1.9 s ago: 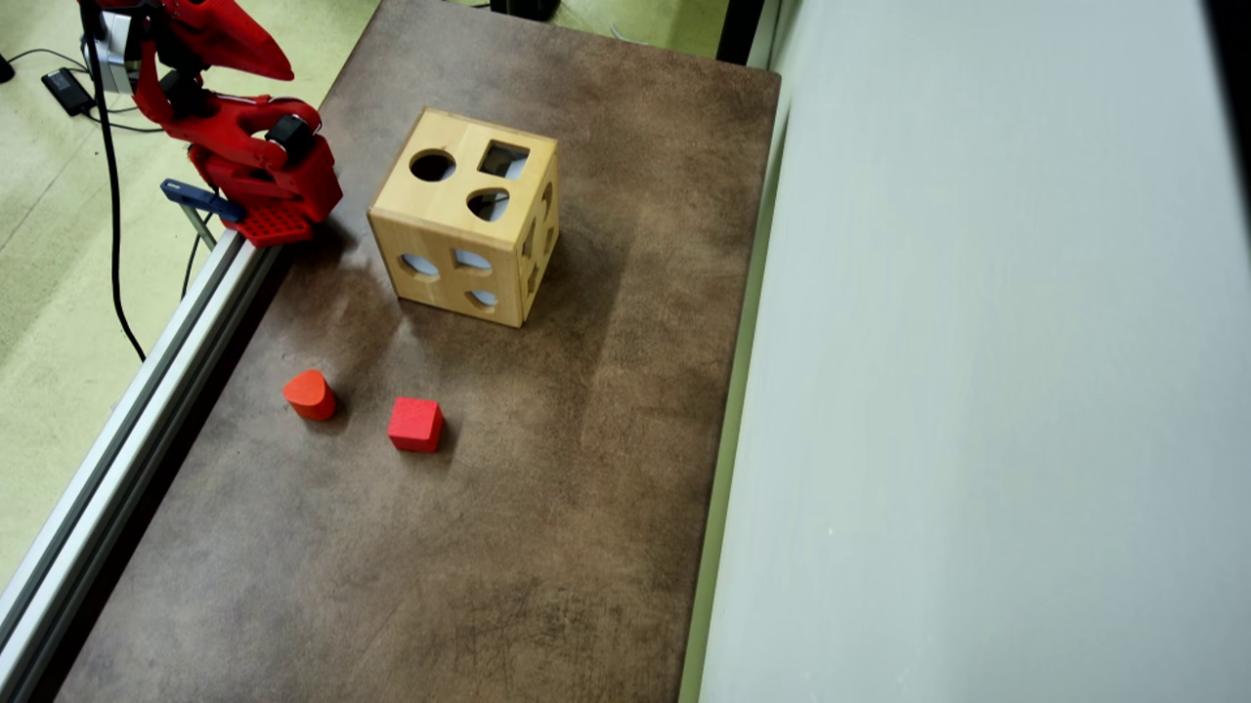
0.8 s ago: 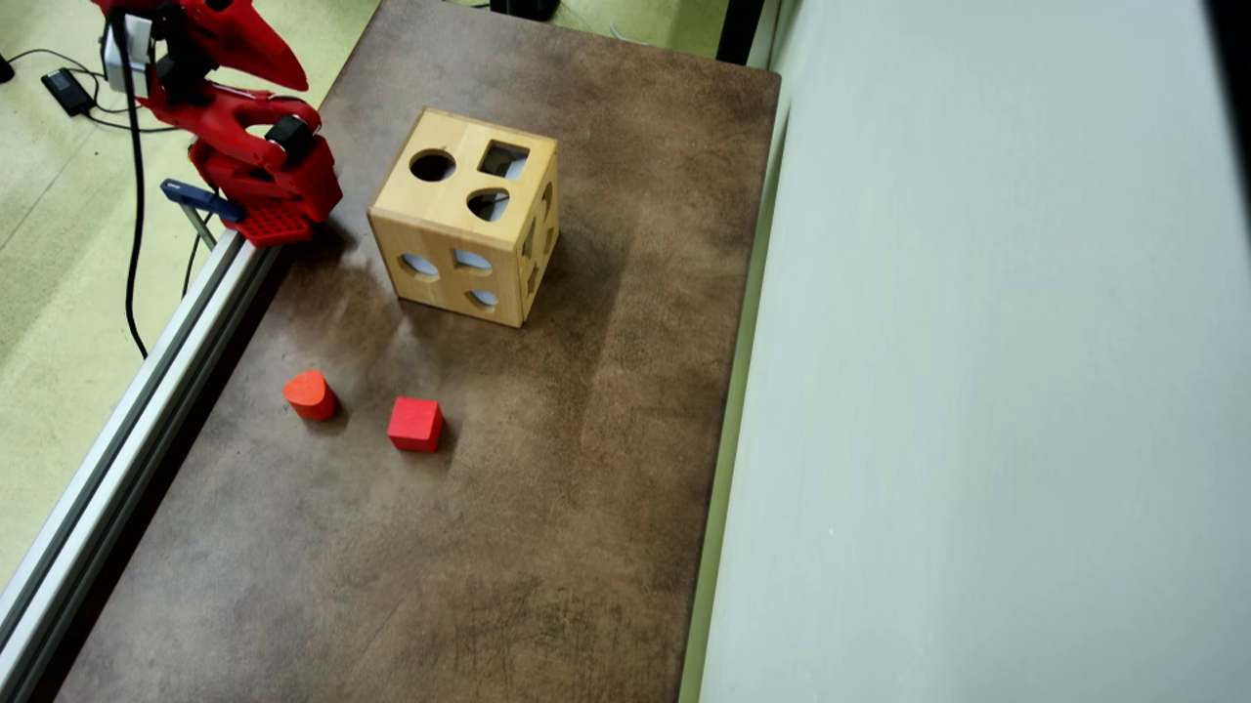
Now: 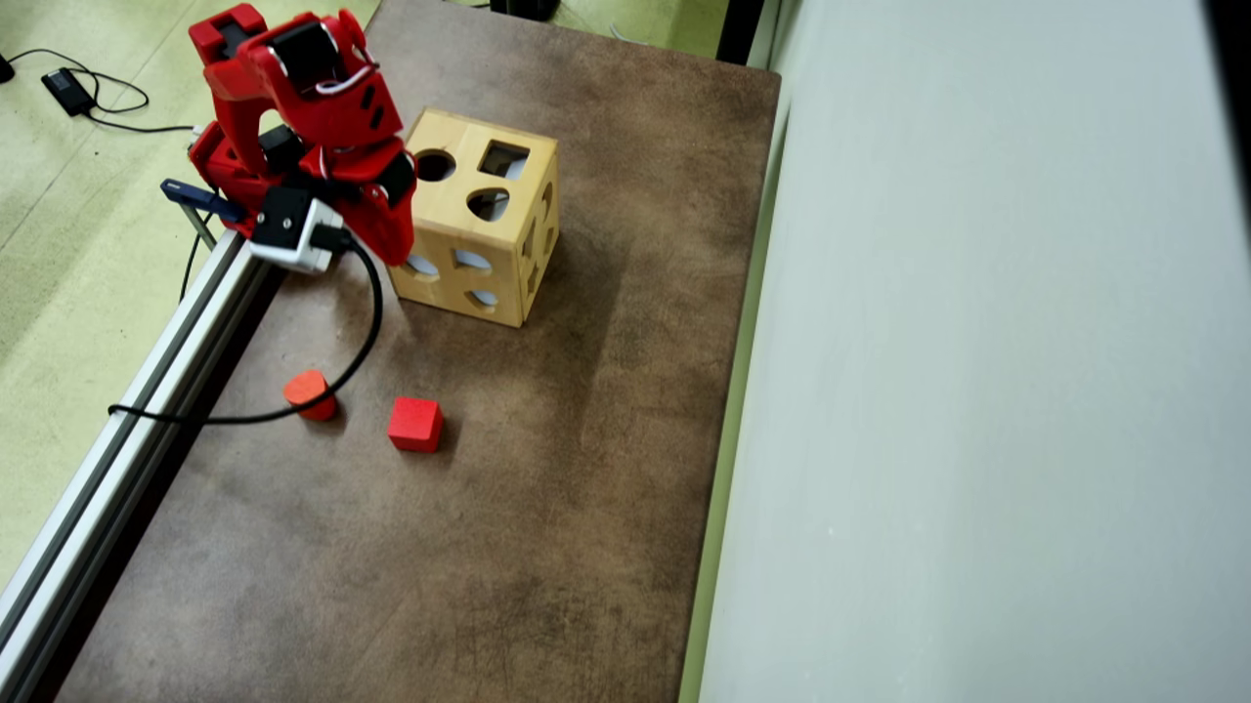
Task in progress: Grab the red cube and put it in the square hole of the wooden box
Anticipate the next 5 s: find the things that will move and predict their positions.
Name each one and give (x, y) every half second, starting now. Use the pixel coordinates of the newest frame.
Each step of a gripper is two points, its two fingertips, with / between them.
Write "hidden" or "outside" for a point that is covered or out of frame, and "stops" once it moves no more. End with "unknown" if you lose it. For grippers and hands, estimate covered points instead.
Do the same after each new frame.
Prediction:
red cube: (414, 424) (414, 424) (414, 424) (414, 424) (414, 424) (414, 424) (408, 424) (406, 424) (404, 424) (416, 375) (445, 269)
gripper: (406, 264)/(406, 264) (410, 343)/(410, 343) (412, 353)/(404, 351) (391, 366)/(336, 346) (406, 399)/(352, 381) (391, 407)/(338, 386) (389, 405)/(337, 383) (391, 404)/(340, 383) (393, 407)/(367, 397) (386, 395)/(357, 386) (377, 242)/(352, 239)

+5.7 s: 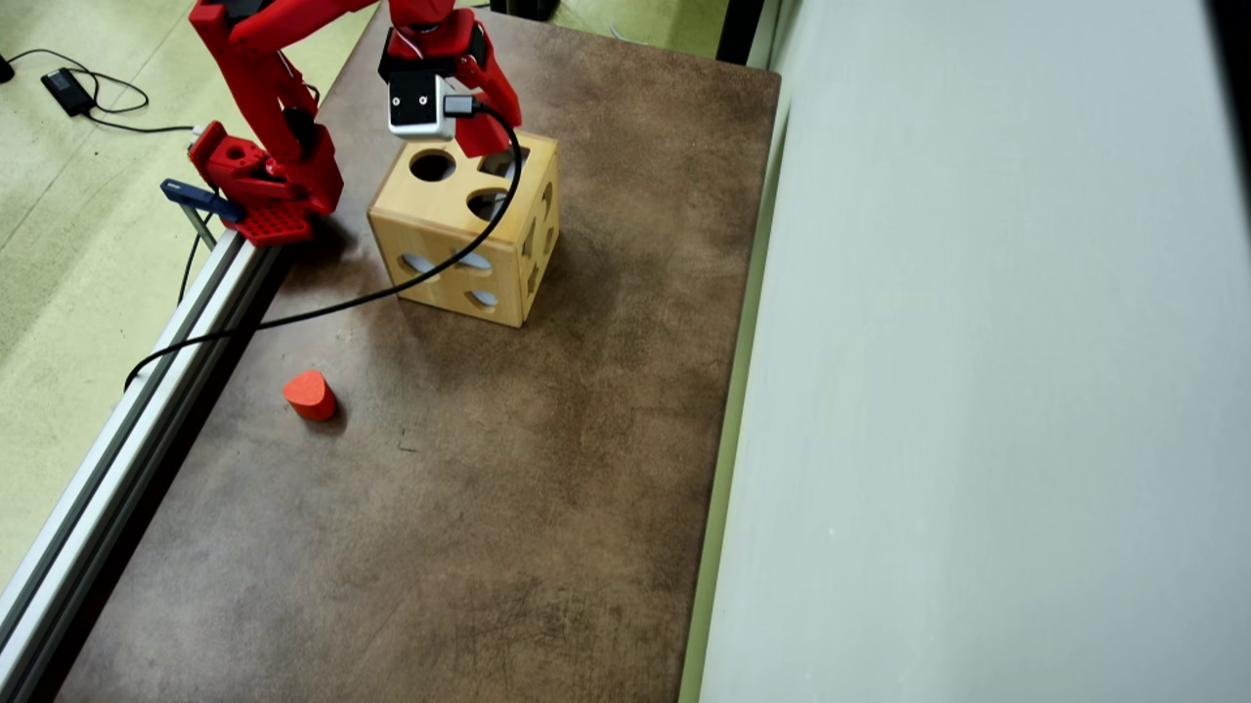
red cube: (483, 129) (489, 136) (495, 142) (498, 147) stops
gripper: (477, 129)/(449, 128) (450, 134)/(421, 129) (477, 152)/(450, 144) (493, 142)/(466, 135) (492, 143)/(466, 136) (491, 154)/(465, 145) (492, 141)/(466, 134) (491, 141)/(465, 134) (491, 141)/(465, 134) (487, 139)/(460, 130) (490, 154)/(464, 143)

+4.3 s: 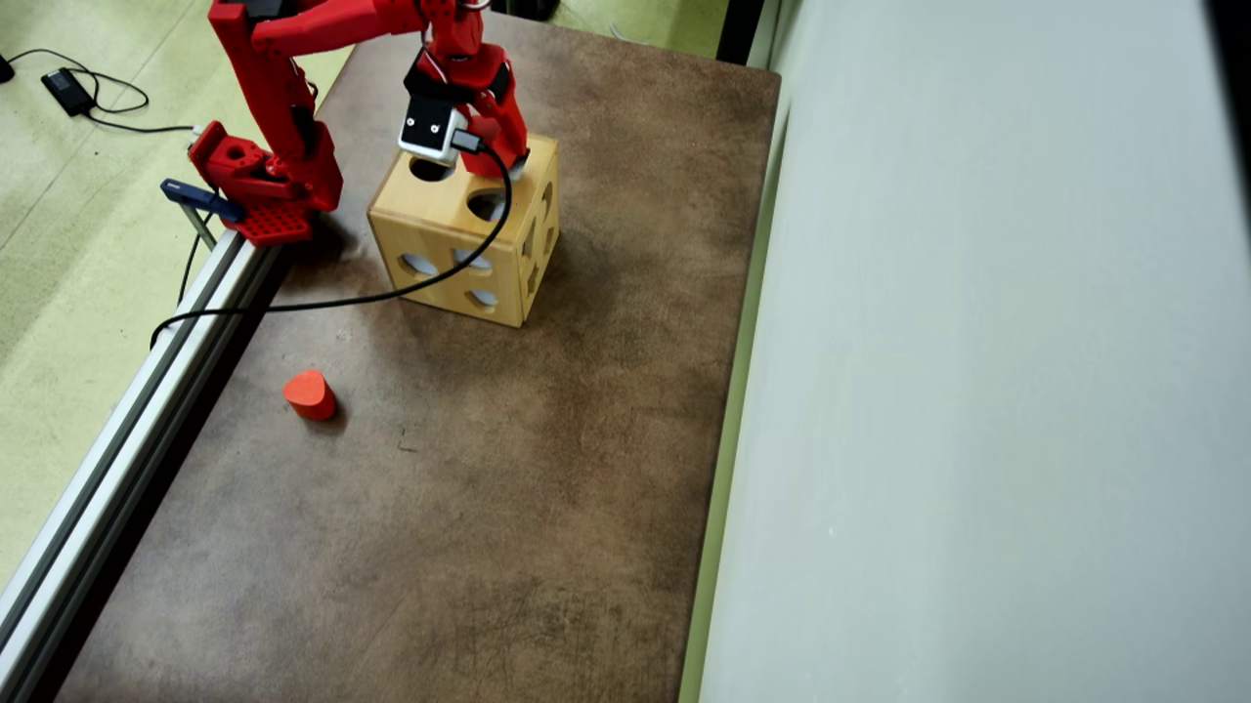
gripper: (481, 147)/(455, 138) (489, 152)/(463, 141) (494, 151)/(468, 140) (498, 142)/(472, 132) (498, 139)/(472, 129) (497, 134)/(471, 125) (495, 135)/(464, 125) (488, 129)/(448, 116) (488, 112)/(458, 105) (489, 95)/(464, 91) (495, 89)/(470, 86)

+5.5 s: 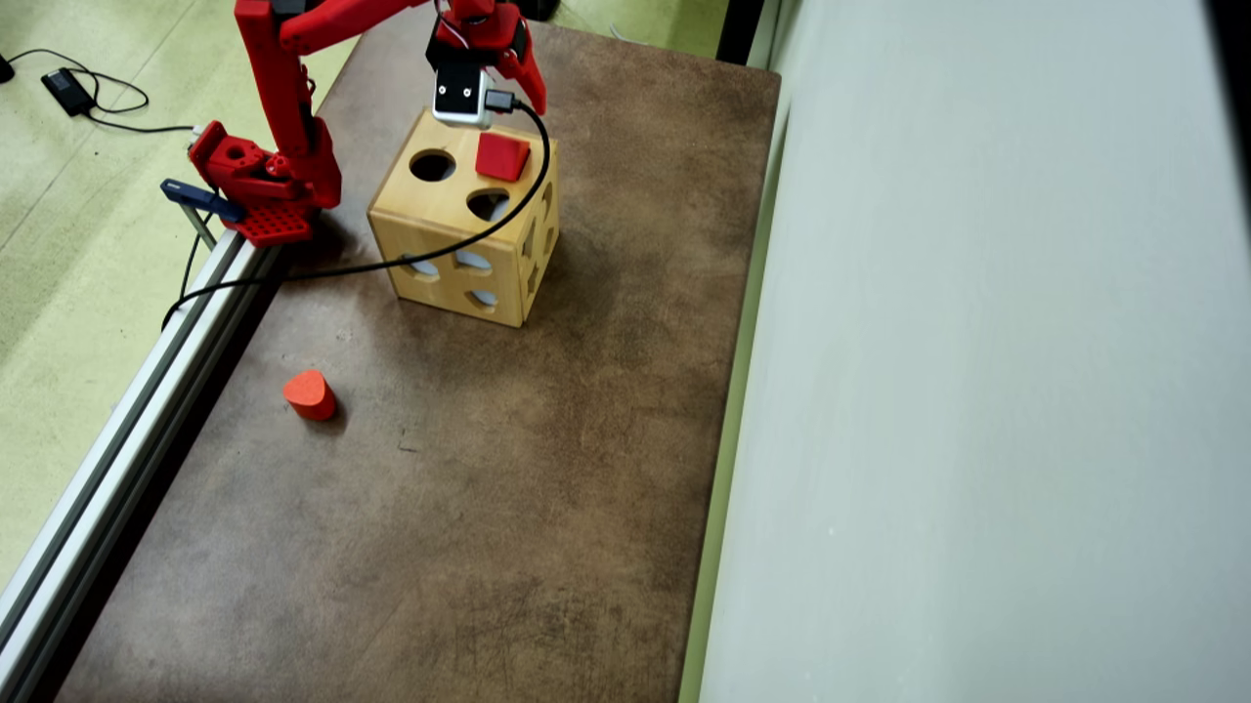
gripper: (511, 113)/(485, 109) (501, 138)/(476, 133) (503, 137)/(478, 132) (439, 36)/(418, 45) (361, 52)/(360, 52) (309, 69)/(309, 69) stops

